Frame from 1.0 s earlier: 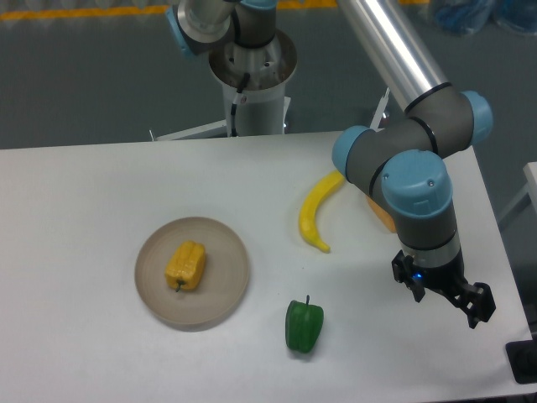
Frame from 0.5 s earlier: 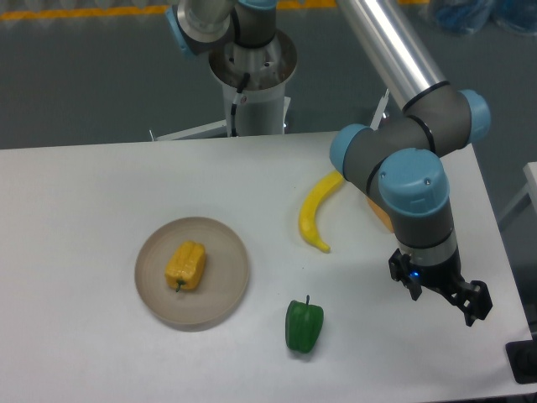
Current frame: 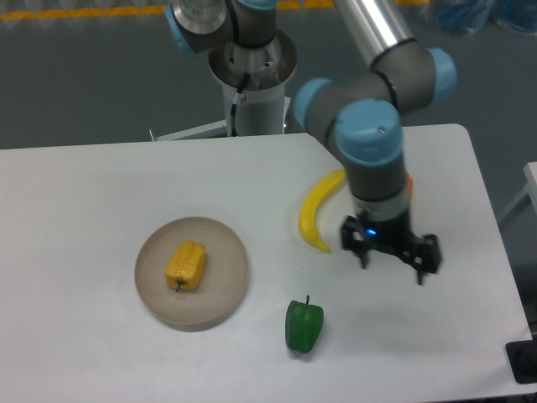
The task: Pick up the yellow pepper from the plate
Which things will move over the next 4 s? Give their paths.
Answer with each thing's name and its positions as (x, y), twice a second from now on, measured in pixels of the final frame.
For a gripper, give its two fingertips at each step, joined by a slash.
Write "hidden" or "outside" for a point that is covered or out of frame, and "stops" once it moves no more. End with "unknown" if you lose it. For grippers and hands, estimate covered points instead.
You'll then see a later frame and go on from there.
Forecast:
yellow bell pepper: (185, 265) (185, 265) (185, 265) (185, 265) (182, 265) (178, 266) (224, 260) (290, 250) (356, 240)
gripper: (430, 282)/(378, 267) (296, 254)/(248, 244) (222, 252)/(178, 238) (203, 259)/(163, 244) (202, 267)/(162, 252) (189, 266)/(175, 260) (231, 262)/(217, 257) (339, 244)/(325, 238) (375, 241)/(360, 235)

